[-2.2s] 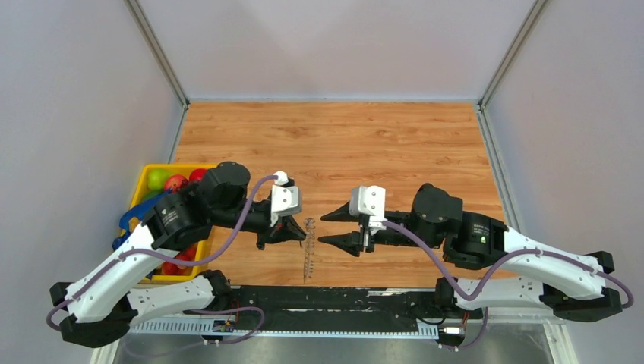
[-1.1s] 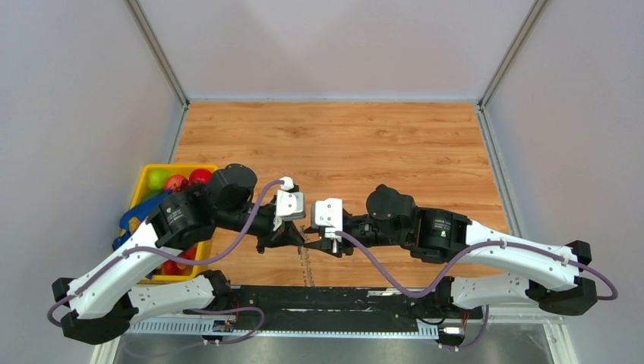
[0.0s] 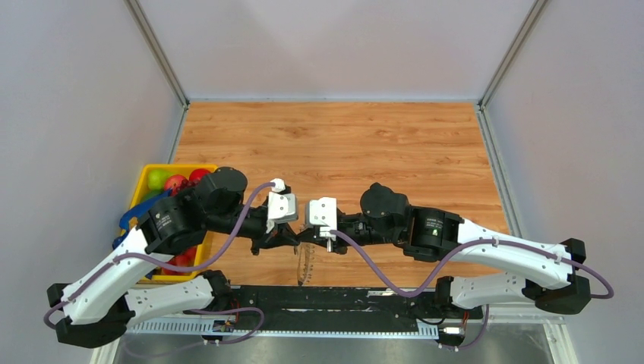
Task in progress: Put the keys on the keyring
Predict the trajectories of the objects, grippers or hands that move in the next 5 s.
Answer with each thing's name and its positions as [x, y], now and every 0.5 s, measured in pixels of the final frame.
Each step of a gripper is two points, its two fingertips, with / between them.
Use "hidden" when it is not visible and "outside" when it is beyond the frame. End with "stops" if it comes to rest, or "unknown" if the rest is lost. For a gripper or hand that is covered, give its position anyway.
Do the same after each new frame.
metal keyring plate with small rings: [305, 255] [306, 253] [316, 248] [321, 242] [318, 236] [317, 232] [319, 231] [317, 230] [325, 230] [329, 233] [325, 237]
key with black tag: [296, 248] [299, 244] [306, 235] [309, 224] [313, 218] stops
robot's left gripper: [298, 243]/[298, 243] [296, 229]/[296, 242] [295, 218]/[297, 238] [302, 208]/[304, 229] [302, 203]/[304, 225] [302, 193]/[304, 218] [303, 189]/[305, 215] [308, 197]/[308, 214] [319, 203]/[319, 209] [316, 195]/[315, 216] [317, 194]/[316, 217]
robot's right gripper: [298, 238]/[298, 238] [301, 239]/[301, 239] [316, 229]/[316, 229] [318, 219]/[318, 219] [322, 214]/[322, 214] [324, 208]/[324, 208] [328, 203]/[328, 203] [326, 203]/[326, 203] [337, 203]/[337, 203] [334, 204]/[334, 204] [327, 206]/[327, 206]

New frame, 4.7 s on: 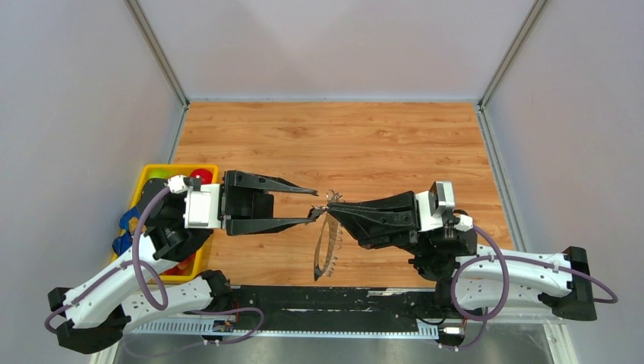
robot's left gripper: [316, 193]/[314, 217] [318, 199]/[317, 216] [307, 204]/[307, 220] [309, 205]/[308, 219] [312, 207]/[312, 216] [314, 211]/[314, 211] [316, 211]/[316, 211] [315, 211]/[315, 211] [315, 212]/[315, 212] [320, 215]/[320, 215] [320, 216]/[320, 216]
robot's right gripper: [330, 205]/[330, 205] [327, 206]/[327, 206] [325, 208]/[325, 208] [325, 209]/[325, 209] [325, 212]/[325, 212] [327, 211]/[327, 211] [328, 204]/[328, 204] [327, 204]/[327, 204] [330, 202]/[330, 202] [347, 198]/[347, 198] [343, 198]/[345, 189]

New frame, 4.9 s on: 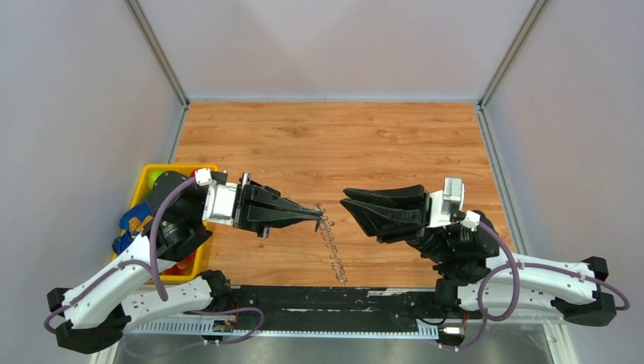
metal keyring plate with small rings: [331, 243] [324, 248] [322, 253] [321, 257] [320, 256] [319, 254] [298, 269] [304, 266] [310, 263] [302, 265] [308, 258]
key with black tag: [318, 223] [314, 232] [310, 238] [307, 243] [306, 243] [306, 242] [288, 250] [297, 248] [305, 247] [298, 248] [295, 249]
robot's left gripper: [320, 216]/[320, 216] [319, 222]/[319, 222] [314, 231]/[314, 231] [314, 235]/[314, 235] [313, 235]/[313, 235] [304, 237]/[304, 237] [297, 240]/[297, 240] [300, 240]/[300, 240] stops
robot's right gripper: [342, 199]/[345, 190] [336, 221]/[341, 197] [328, 243]/[328, 222] [318, 245]/[317, 231] [318, 240]/[318, 239] [322, 233]/[322, 233] [337, 218]/[337, 218] [318, 237]/[318, 222] [314, 249]/[313, 231] [314, 250]/[313, 237] [305, 252]/[303, 243]

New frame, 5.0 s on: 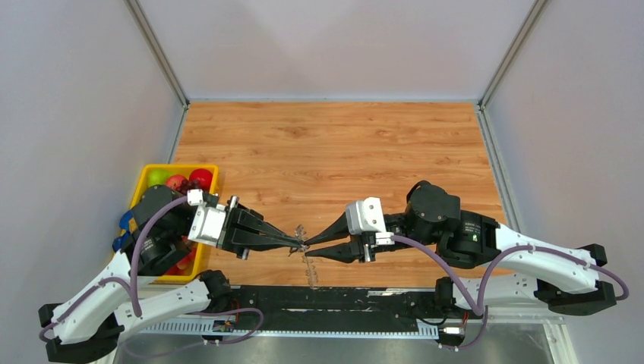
metal keyring plate with small rings: [308, 258] [301, 261] [303, 263] [312, 261] [310, 254] [316, 242] [326, 232] [329, 228] [328, 226] stops
key with black tag: [295, 249] [289, 250] [289, 249] [294, 249] [299, 249] [308, 234] [320, 224] [326, 215] [328, 204] [331, 193] [328, 186]
robot's left gripper: [302, 243]/[302, 243] [299, 243]/[299, 243] [299, 243]/[299, 243] [294, 241]/[294, 241] [295, 239]/[295, 239] [301, 223]/[300, 241] [303, 207]/[306, 230] [299, 202]/[306, 223] [294, 195]/[304, 214] [290, 193]/[302, 212] [289, 190]/[301, 208]
robot's right gripper: [305, 252]/[303, 243] [301, 255]/[300, 248] [299, 250]/[299, 250] [309, 244]/[309, 244] [310, 241]/[310, 241] [319, 223]/[319, 223] [323, 212]/[323, 212] [345, 214]/[345, 214] [348, 207]/[348, 207] [333, 194]/[334, 194] [322, 182]/[344, 174]

